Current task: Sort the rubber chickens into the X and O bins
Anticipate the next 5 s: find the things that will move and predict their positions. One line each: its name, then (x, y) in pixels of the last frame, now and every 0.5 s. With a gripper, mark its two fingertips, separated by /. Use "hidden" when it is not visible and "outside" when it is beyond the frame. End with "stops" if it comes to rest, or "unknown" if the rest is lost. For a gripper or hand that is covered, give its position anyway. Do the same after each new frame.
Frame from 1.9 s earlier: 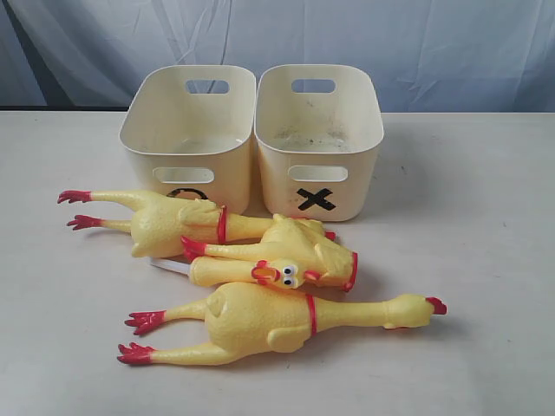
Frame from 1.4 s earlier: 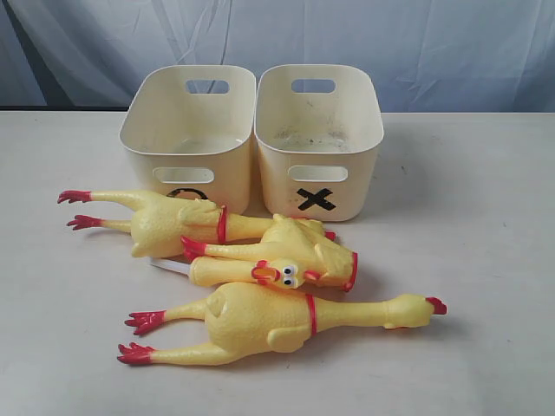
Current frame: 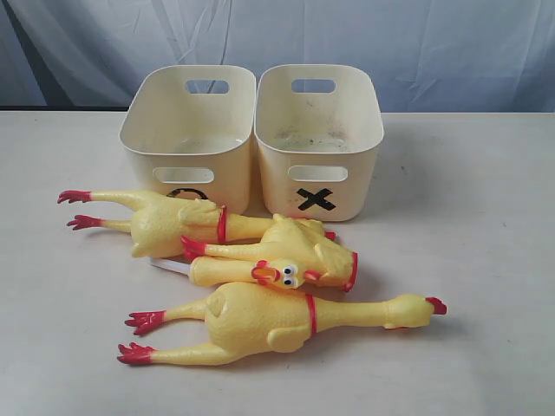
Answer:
detached chicken head with white tube: (243, 272) (243, 272) (243, 272) (243, 272) (243, 272) (243, 272) (243, 272) (246, 273) (250, 274) (257, 199) (275, 111)
robot's right gripper: outside outside (447, 330)/(447, 330) (355, 327)/(355, 327) (274, 333)/(285, 259) (259, 339)/(263, 274) (253, 335)/(259, 276) (268, 317)/(273, 287) (273, 315)/(277, 291) (276, 245)/(284, 219) (312, 166)/(330, 152)

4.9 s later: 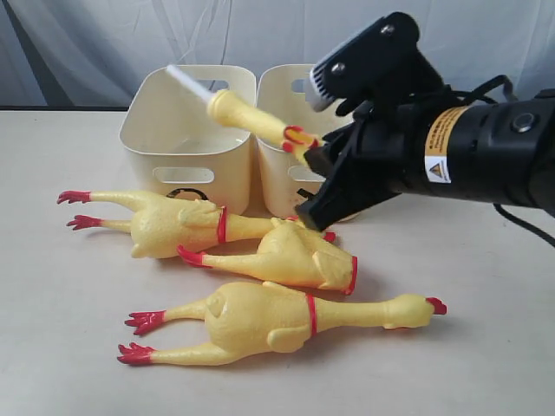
detached chicken head with white tube: (262, 125) (328, 55) (328, 79) (329, 87) (324, 121) (317, 163) stops
robot's right gripper: (293, 183)/(310, 167) (335, 114)/(354, 107) (323, 126)/(341, 122) (325, 129)/(343, 125) (308, 126)/(344, 119) (313, 115)/(349, 108) (365, 136)/(406, 125) (352, 233)/(386, 216) (379, 249)/(379, 249) (409, 268)/(409, 268) (440, 309)/(440, 309)

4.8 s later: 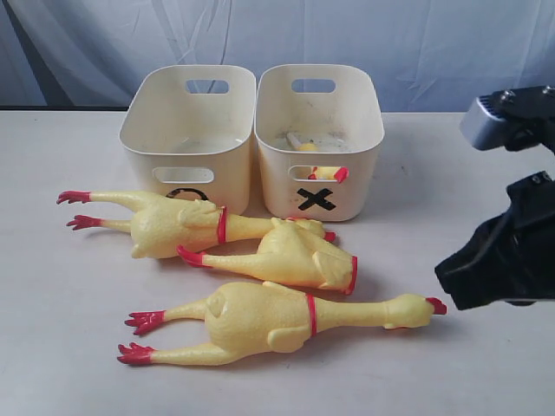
robot's left gripper: outside outside outside outside outside (41, 122)/(62, 140) (199, 215)/(210, 236) (257, 263)/(270, 296) (280, 214)/(298, 247) (329, 252)/(345, 300) (386, 268)/(409, 314)
robot's right gripper: (426, 302)/(426, 302) (456, 323)/(456, 323) (502, 349)/(502, 349) outside outside outside outside outside outside outside outside

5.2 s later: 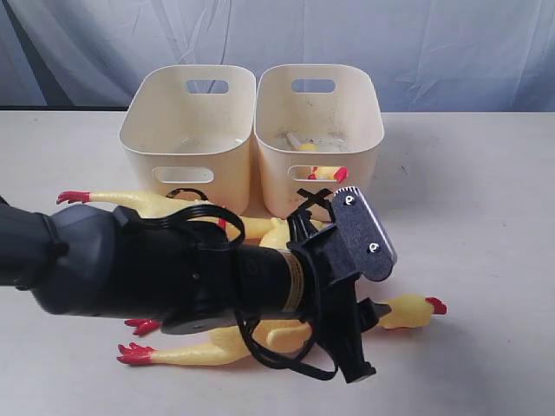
whole rubber chicken: (274, 322) (274, 322) (274, 322) (277, 327) (277, 328) (273, 327) (265, 320) (253, 293) (224, 269) (197, 222) (179, 189)
headless rubber chicken body: (289, 259) (289, 259) (289, 259) (289, 261) (289, 262) (288, 262) (287, 264) (285, 275) (282, 295) stops
robot's left gripper: (369, 282)/(390, 328) (327, 299)/(344, 344) (327, 303)/(343, 344) (343, 322)/(355, 366) (349, 328)/(359, 372) (328, 315)/(330, 361) (322, 315)/(324, 357) (298, 277)/(303, 316) (268, 276)/(268, 316) (266, 246)/(268, 284) (210, 209)/(207, 246)

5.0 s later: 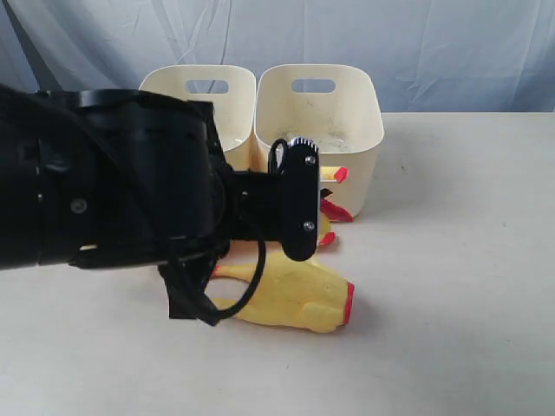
whole rubber chicken: (178, 186) (195, 123) (200, 87) (195, 62) (186, 83) (187, 94) (196, 99) (201, 96) (190, 94) (199, 104) (228, 118)
robot's left gripper: (208, 201)/(205, 238) (201, 110)/(191, 147) (270, 37)/(271, 75) (253, 45)/(258, 78) (235, 73)/(239, 101) (228, 82)/(234, 109) (228, 69)/(240, 107) (207, 34)/(226, 78) outside/(201, 25) (186, 27)/(216, 76) (180, 22)/(212, 71)

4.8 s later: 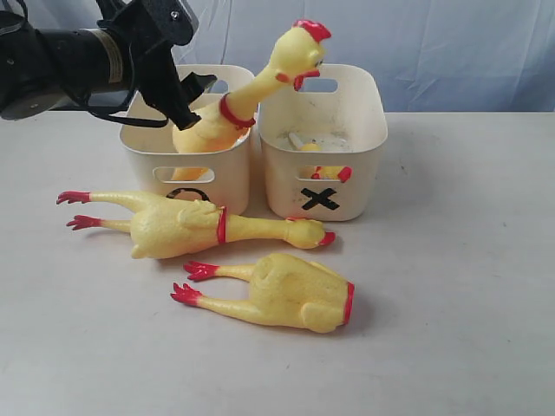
robot's left gripper: (182, 32)/(215, 82) outside/(195, 25) (83, 42)/(83, 43) (50, 119)/(50, 119) (24, 230)/(24, 230) (38, 275)/(38, 275) (25, 214)/(35, 214) (57, 207)/(94, 213) (60, 221)/(97, 226) stops
robot's right gripper: outside outside outside outside outside outside (486, 231)/(486, 231) (471, 228)/(471, 228) (372, 301)/(372, 301) (339, 324)/(339, 324) (336, 325)/(386, 332)

